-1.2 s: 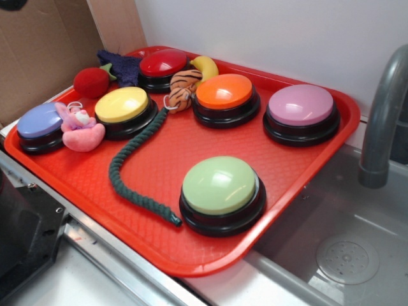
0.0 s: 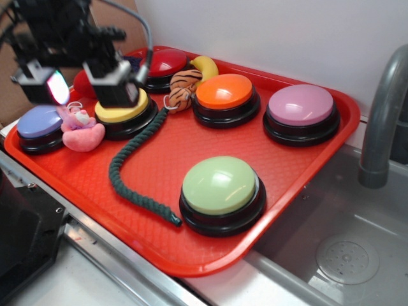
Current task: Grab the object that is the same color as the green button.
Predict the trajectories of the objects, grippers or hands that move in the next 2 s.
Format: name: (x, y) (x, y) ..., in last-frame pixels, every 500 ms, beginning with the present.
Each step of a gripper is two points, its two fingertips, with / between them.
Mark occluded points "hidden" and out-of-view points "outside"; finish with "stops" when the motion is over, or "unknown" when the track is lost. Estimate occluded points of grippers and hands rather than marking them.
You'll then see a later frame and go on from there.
robot's right gripper: (66, 101)/(122, 101) (96, 164)/(149, 159) (100, 186)/(150, 179) (114, 186)/(146, 181) (121, 182)/(138, 180)

